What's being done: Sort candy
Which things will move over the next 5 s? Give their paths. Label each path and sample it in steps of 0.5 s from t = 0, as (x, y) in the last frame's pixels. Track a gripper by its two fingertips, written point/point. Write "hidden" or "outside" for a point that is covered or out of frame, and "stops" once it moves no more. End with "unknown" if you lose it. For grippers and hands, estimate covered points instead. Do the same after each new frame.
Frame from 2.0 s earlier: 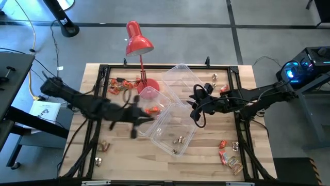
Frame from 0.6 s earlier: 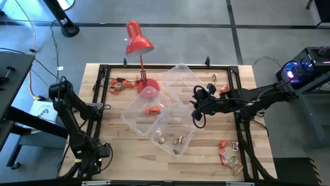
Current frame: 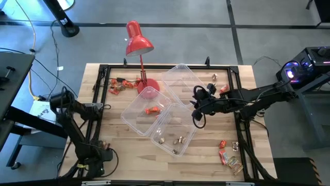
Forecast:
silver wrapped candy: hidden hidden (156, 124) (183, 124) (187, 128) stops
robot's left gripper: (96, 158)/(96, 164) (113, 160)/(113, 161) (157, 121)/(157, 122) (182, 126)/(181, 131) (161, 111)/(161, 119) (145, 110)/(146, 117) (144, 111)/(146, 118) (145, 109)/(147, 116) (145, 107)/(146, 114) (144, 104)/(147, 111) (144, 103)/(146, 110)
robot's right gripper: (190, 101)/(193, 97) (190, 101)/(193, 97) (190, 98)/(193, 94) (195, 92)/(198, 88) (208, 96)/(215, 91) (211, 100)/(217, 96) (206, 101)/(210, 96) (205, 107)/(208, 101) (207, 105)/(211, 100) (206, 103)/(211, 98) (203, 105)/(208, 101)

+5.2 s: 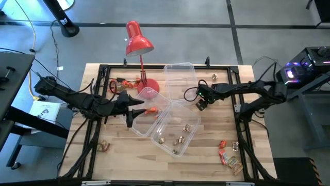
silver wrapped candy: hidden hidden hidden (186, 116) (181, 131) (179, 134) stops
robot's left gripper: (144, 102)/(146, 110) (144, 101)/(146, 109) (136, 88)/(136, 96) (138, 90)/(140, 98) (138, 90)/(140, 98) (138, 89)/(140, 97) (141, 91)/(142, 100) (140, 76)/(143, 83) (139, 75)/(141, 82) (137, 74)/(139, 81) (123, 64)/(125, 72)
robot's right gripper: (202, 103)/(207, 99) (208, 106)/(211, 103) (210, 103)/(210, 103) (185, 122)/(185, 122) (186, 123)/(188, 116) (204, 87)/(211, 85) (217, 66)/(224, 67) (209, 70)/(215, 70) (213, 74)/(219, 74) (210, 77)/(215, 77) (213, 75)/(214, 75)

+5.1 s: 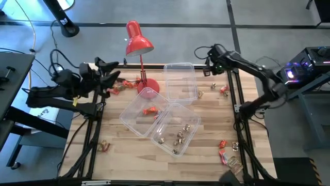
silver wrapped candy: hidden (192, 77) (184, 99) (175, 122) (170, 135) stops
silver wrapped candy: (213, 86) (213, 86) hidden hidden hidden (213, 86) hidden hidden (189, 101) (175, 119) (174, 119)
robot's left gripper: (120, 63)/(122, 71) (126, 68)/(128, 77) (126, 67)/(128, 75) (126, 68)/(128, 76) (126, 66)/(127, 73) (126, 66)/(127, 73) (126, 67)/(127, 73) (122, 62)/(124, 70) (121, 60)/(124, 68) (121, 60)/(124, 68) (123, 64)/(126, 71)
robot's right gripper: (214, 72)/(214, 72) (191, 79)/(191, 79) (173, 116)/(173, 116) (180, 126)/(182, 121) (206, 85)/(213, 83) (213, 84)/(218, 87) (212, 88)/(216, 89) (211, 82)/(211, 82) (187, 107)/(187, 107) (183, 116)/(185, 111) (217, 96)/(223, 94)

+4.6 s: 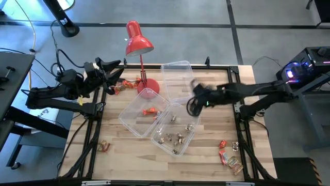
silver wrapped candy: hidden hidden hidden hidden (200, 91) (187, 110) (174, 128) (171, 129) stops
robot's left gripper: (121, 61)/(124, 68) (123, 64)/(126, 71) (123, 64)/(126, 71) (123, 64)/(126, 71) (122, 63)/(125, 70) (126, 68)/(128, 74) (130, 79)/(129, 86) (132, 94)/(130, 101) (132, 94)/(130, 101) (133, 90)/(132, 97) (138, 92)/(137, 98)
robot's right gripper: (190, 104)/(194, 99) (221, 96)/(228, 95) (223, 93)/(229, 95) (223, 95)/(223, 96) (206, 91)/(206, 90) (183, 122)/(183, 122) (179, 129)/(181, 124) (217, 131)/(220, 126) (231, 146)/(234, 139) (238, 147)/(240, 139) (238, 154)/(240, 146)

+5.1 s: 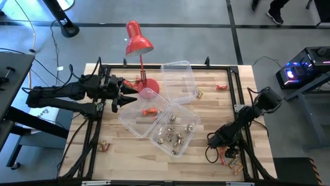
clear plastic container: (144, 113) (144, 113) (144, 113) (144, 113) (144, 113) (145, 114) (150, 119) stops
clear plastic container: (175, 130) (175, 130) (175, 130) (175, 130) (175, 130) (176, 131) (185, 136) stops
silver wrapped candy: (189, 128) (189, 128) hidden hidden hidden hidden (195, 129) stops
silver wrapped candy: (178, 135) (178, 135) hidden hidden hidden hidden hidden (188, 139) stops
silver wrapped candy: (169, 137) (169, 137) (169, 137) (169, 137) (169, 138) (170, 140) (179, 147) stops
silver wrapped candy: (171, 129) (171, 129) (171, 129) (171, 129) (169, 131) (168, 134) (176, 141) stops
robot's left gripper: (138, 92)/(137, 99) (132, 90)/(130, 97) (118, 82)/(113, 90) (125, 94)/(123, 101) (122, 93)/(125, 99) (119, 111)/(119, 111) (134, 124)/(134, 124) (125, 94)/(126, 96) (122, 83)/(124, 90) (125, 83)/(126, 90) (126, 88)/(126, 89)
robot's right gripper: (239, 154)/(240, 146) (237, 147)/(237, 147) (204, 132)/(204, 132) (174, 126)/(175, 123) (173, 128)/(176, 122) (175, 127)/(176, 123) (175, 126)/(176, 123) (174, 122)/(175, 118) (174, 121)/(175, 118) (171, 121)/(172, 118) (170, 120)/(172, 117)

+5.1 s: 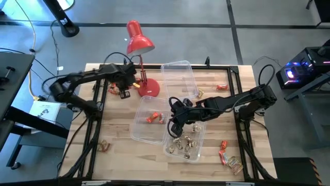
red wrapped candy: hidden hidden (150, 121) (147, 135) stops
robot's left gripper: (125, 88)/(125, 88) (127, 107)/(127, 107) (142, 114)/(142, 118) (116, 92)/(119, 98) (111, 83)/(115, 88) (113, 77)/(117, 82) (113, 78)/(115, 82) (111, 85)/(111, 85) (112, 82)/(112, 82) (111, 83)/(114, 87) (112, 85)/(116, 89)

